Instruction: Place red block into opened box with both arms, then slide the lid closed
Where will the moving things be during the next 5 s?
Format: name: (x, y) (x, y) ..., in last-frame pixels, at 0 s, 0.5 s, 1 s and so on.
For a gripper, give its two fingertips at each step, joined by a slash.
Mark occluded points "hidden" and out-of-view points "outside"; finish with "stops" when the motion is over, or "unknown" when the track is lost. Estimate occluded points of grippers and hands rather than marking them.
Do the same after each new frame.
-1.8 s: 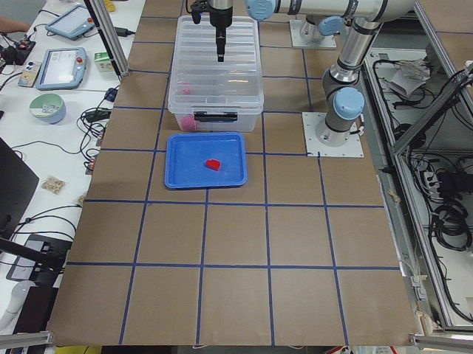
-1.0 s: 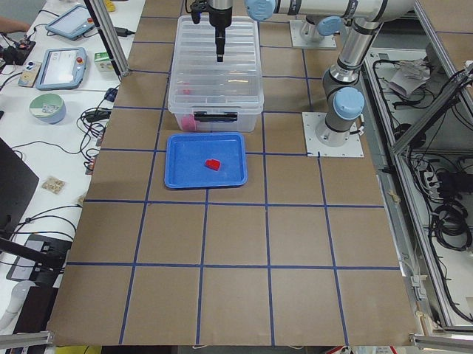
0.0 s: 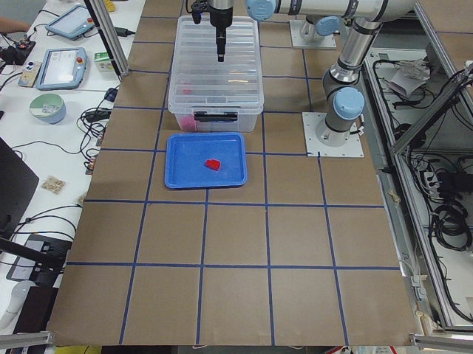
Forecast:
clear ribbed plastic lid: (217, 61) (217, 48) (217, 38) (218, 34) (218, 29) stops
robot's left gripper: (221, 63)/(221, 49) (222, 63)/(221, 49) (222, 63)/(222, 49) (223, 64)/(222, 50) (223, 64)/(222, 50) (222, 64)/(222, 50) (219, 64)/(219, 49) (216, 96)/(216, 79) (214, 141)/(216, 122) (210, 161)/(213, 142) (212, 170)/(217, 152)
robot's right gripper: (217, 23)/(217, 13) (218, 18)/(218, 5) (220, 9)/outside (223, 3)/outside (224, 0)/outside outside outside outside outside stops

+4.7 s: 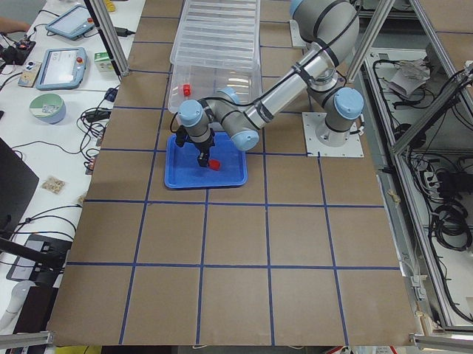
red block: (213, 164) (212, 163) (211, 162) (205, 143) (201, 111) (205, 92) hidden hidden hidden hidden hidden
clear ribbed plastic lid: (218, 27) (218, 27) (218, 27) (218, 27) (218, 27) (218, 27) (218, 27) (218, 27) (218, 27) (218, 33) (217, 40)
robot's left gripper: (209, 164)/(213, 146) (213, 171)/(218, 154) (216, 170)/(219, 162) (205, 149)/(208, 143) (205, 104)/(207, 98) (213, 101)/(213, 95) (219, 109)/(220, 104) (219, 113)/(219, 107) (208, 96)/(210, 81) (215, 64)/(219, 50) (219, 61)/(223, 47)
robot's right gripper: outside outside outside outside outside outside outside outside outside outside (222, 5)/outside

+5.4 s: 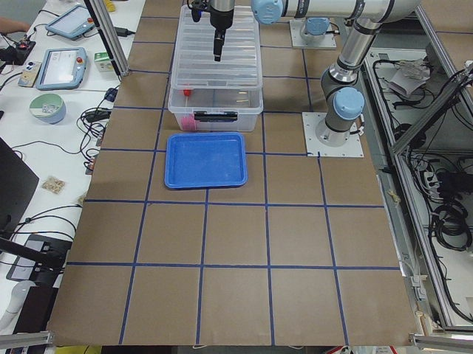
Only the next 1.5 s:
clear ribbed plastic lid: (217, 46) (217, 53) (217, 57) (217, 60)
robot's right gripper: (220, 11)/(219, 3) (219, 18)/(218, 9) (217, 22)/(216, 13) (210, 5)/outside

